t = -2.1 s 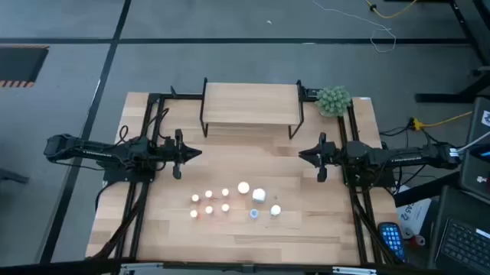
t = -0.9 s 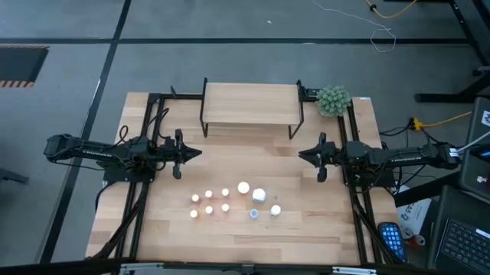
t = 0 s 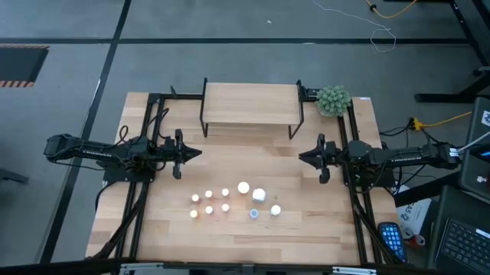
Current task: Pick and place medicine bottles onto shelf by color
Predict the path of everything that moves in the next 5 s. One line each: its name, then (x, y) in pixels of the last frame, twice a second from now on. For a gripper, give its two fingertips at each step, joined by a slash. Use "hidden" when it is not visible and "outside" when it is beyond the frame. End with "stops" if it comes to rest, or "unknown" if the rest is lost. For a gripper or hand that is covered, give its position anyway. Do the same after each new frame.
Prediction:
robot's left gripper: (202, 152)/(202, 152) (200, 148)/(200, 148) (196, 144)/(196, 144) (196, 144)/(196, 144) (196, 144)/(196, 144) (196, 144)/(196, 144) (196, 144)/(196, 144) stops
robot's right gripper: (299, 158)/(299, 156) (304, 164)/(303, 162) (295, 165)/(294, 162) (278, 180)/(278, 178) (276, 202)/(275, 198) (276, 211)/(275, 204) (271, 220)/(268, 210) (271, 217)/(270, 208) (273, 214)/(272, 205) (275, 215)/(273, 206) (278, 215)/(277, 206)

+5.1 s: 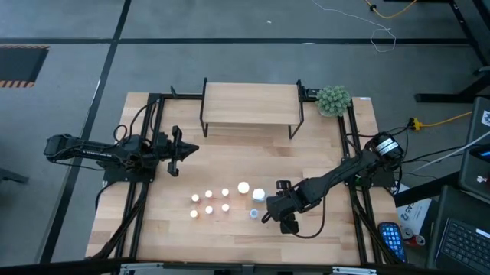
robot's right gripper: (279, 215)/(278, 206) (281, 213)/(281, 205) (280, 210)/(279, 202) (264, 180)/(263, 171) (263, 106)/(264, 98) (284, 104)/(287, 98) (280, 109)/(282, 103) (276, 107)/(279, 100) (275, 108)/(279, 99) (264, 102)/(269, 93) (263, 153)/(260, 142)

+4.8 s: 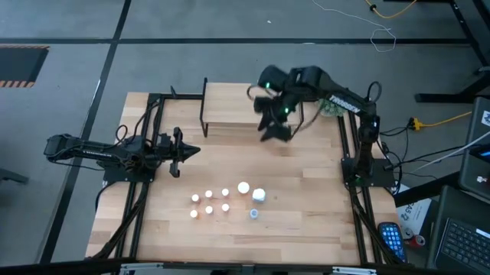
robot's right gripper: (261, 142)/(259, 132) (266, 163)/(263, 152) (266, 169)/(262, 158) (249, 156)/(247, 143) (247, 169)/(247, 156) (244, 188)/(243, 175) (228, 196)/(229, 184) (224, 197)/(225, 185) stops

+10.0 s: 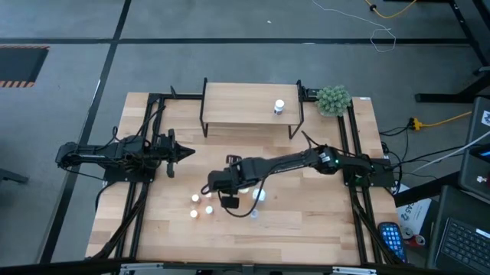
robot's right gripper: (225, 184)/(226, 179) (229, 134)/(231, 129) (245, 114)/(247, 110) (247, 115)/(249, 110) (246, 115)/(250, 107) (248, 115)/(251, 107) (248, 124)/(253, 118) (224, 184)/(225, 176) (220, 211)/(220, 202) (220, 211)/(222, 202) (223, 213)/(224, 204)

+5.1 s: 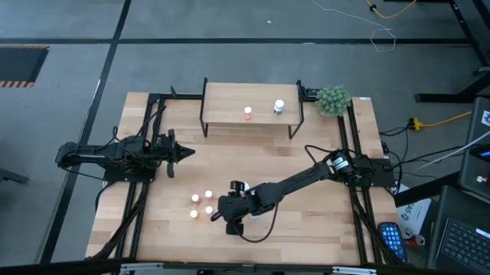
robot's right gripper: (224, 213)/(225, 204) (226, 213)/(227, 204) (222, 213)/(223, 204) (210, 203)/(212, 194) (196, 194)/(196, 185) (204, 200)/(204, 191) (208, 197)/(209, 189) (209, 198)/(209, 189) (209, 196)/(209, 191) (216, 169)/(217, 164) (226, 113)/(229, 107)

